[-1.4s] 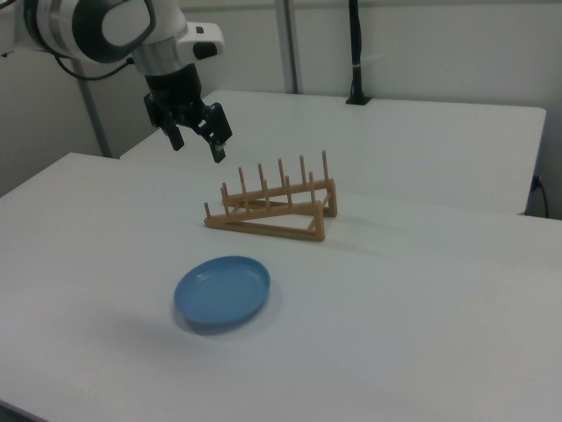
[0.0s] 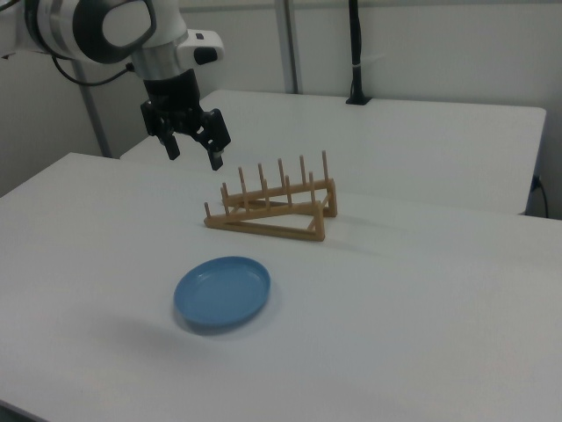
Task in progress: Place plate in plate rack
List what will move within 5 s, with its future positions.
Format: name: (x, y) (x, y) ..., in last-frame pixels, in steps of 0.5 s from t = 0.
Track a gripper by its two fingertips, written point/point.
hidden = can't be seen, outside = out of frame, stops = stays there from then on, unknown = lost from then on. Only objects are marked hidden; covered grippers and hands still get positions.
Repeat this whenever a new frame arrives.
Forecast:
blue plate: (222, 291) (222, 291) (222, 291) (222, 291) (221, 291) (224, 269) (229, 239) (246, 202) (272, 162) (282, 142) (288, 130)
gripper: (217, 167)/(178, 158) (244, 199)/(200, 199) (283, 266)/(241, 261) (290, 304)/(253, 293) (267, 311)/(242, 299) (259, 304)/(257, 302) (264, 260)/(264, 260) (285, 194)/(285, 194) (312, 137)/(312, 137) (311, 125)/(311, 125) (313, 117)/(313, 117)

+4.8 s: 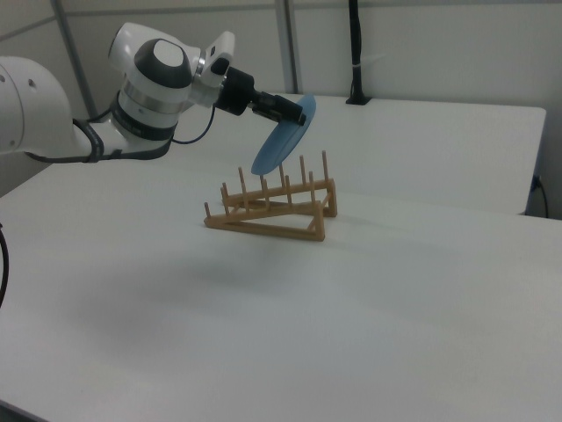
blue plate: (284, 135) (294, 124) (302, 117) (303, 127) (304, 137) (307, 145) (311, 152) (310, 157) (308, 161) stops
gripper: (309, 122)/(309, 122) (318, 109)/(318, 109) (324, 95)/(324, 95) (326, 104)/(326, 104) (319, 114)/(319, 114) (315, 120)/(315, 120) (317, 125)/(312, 128) (311, 108)/(300, 110) (270, 91)/(258, 77) (185, 115)/(175, 92) (144, 152)/(132, 132)

